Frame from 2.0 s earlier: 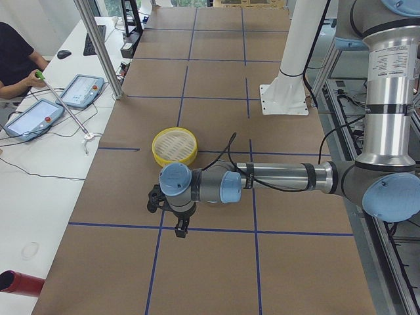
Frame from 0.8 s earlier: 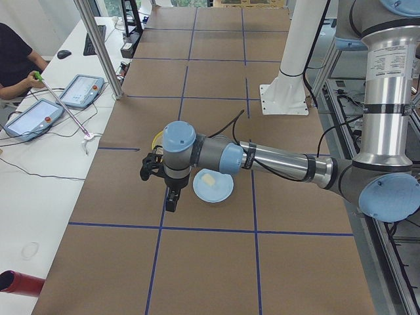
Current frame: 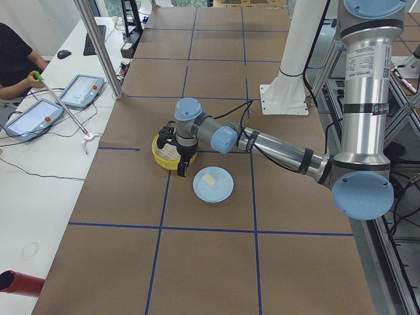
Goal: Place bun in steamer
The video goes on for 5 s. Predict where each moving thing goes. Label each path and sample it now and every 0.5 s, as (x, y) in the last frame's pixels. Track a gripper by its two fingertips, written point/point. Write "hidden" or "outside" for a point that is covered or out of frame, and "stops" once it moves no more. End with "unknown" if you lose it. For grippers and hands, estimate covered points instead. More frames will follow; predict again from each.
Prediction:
pale cream bun: (209, 179) (209, 179) (209, 179) (209, 179) (209, 179) (209, 179) (209, 179) (209, 179) (209, 176) (208, 171) (204, 163)
robot's left gripper: (182, 177)/(188, 160) (195, 176)/(199, 160) (204, 184)/(209, 169) (207, 188)/(212, 172) (207, 189)/(212, 173) (207, 187)/(212, 173) (207, 186)/(211, 174) (208, 184)/(210, 177) (209, 182)/(210, 178) (209, 176)/(211, 172) (205, 169)/(207, 165)

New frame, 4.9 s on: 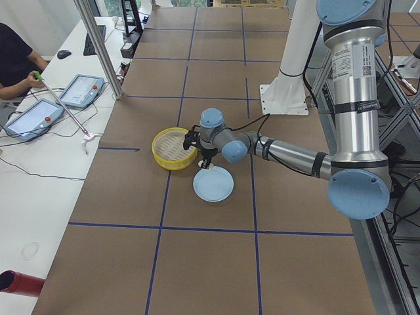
pale cream bun: (206, 165) (190, 146) (175, 127) (175, 132) (176, 137) (177, 141) (177, 143) hidden hidden hidden hidden
robot's left gripper: (206, 169)/(208, 166) (189, 155)/(191, 152) (176, 132)/(177, 129) (175, 136)/(176, 133) (177, 143)/(179, 140) (177, 147)/(179, 144) (175, 150)/(181, 139) (168, 141)/(176, 128) (160, 157)/(170, 141) (171, 211)/(179, 189) (175, 231)/(182, 208)

